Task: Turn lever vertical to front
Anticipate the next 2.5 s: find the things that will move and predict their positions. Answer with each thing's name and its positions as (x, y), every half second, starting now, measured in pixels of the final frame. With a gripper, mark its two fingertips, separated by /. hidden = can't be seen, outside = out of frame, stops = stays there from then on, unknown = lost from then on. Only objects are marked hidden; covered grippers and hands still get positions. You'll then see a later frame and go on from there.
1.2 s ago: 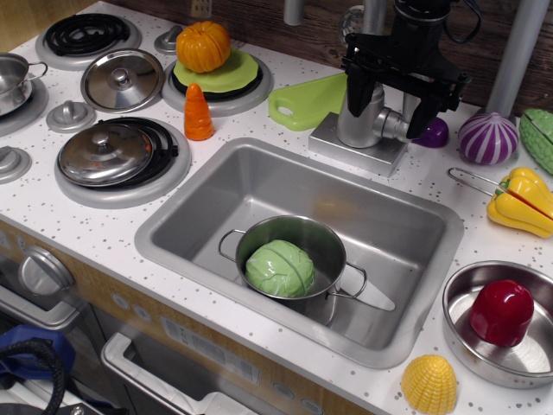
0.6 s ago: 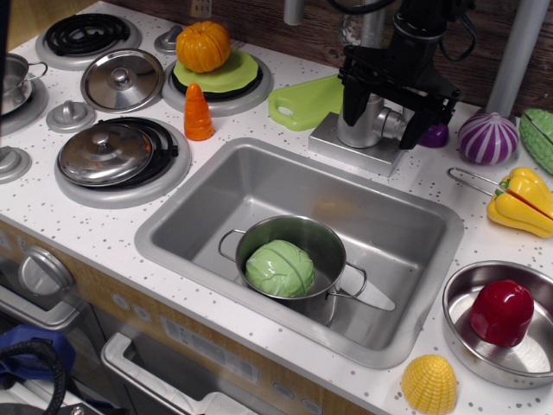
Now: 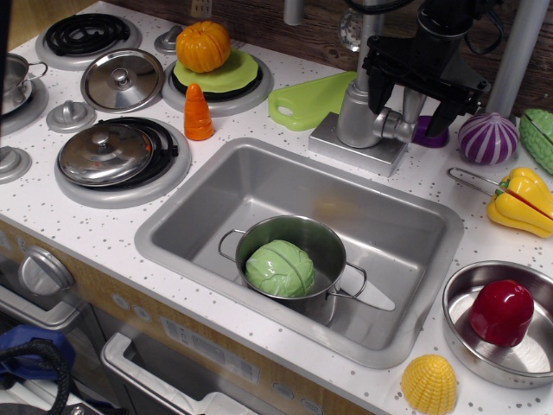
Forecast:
silver faucet lever: (412, 105) (412, 105) (412, 105) (410, 110) (401, 129) (394, 150)
black robot gripper: (375, 114)/(430, 137) (390, 82)/(443, 104) (403, 83)/(443, 99) (400, 93)/(425, 102) (386, 133)/(410, 140) (398, 172)/(412, 176)

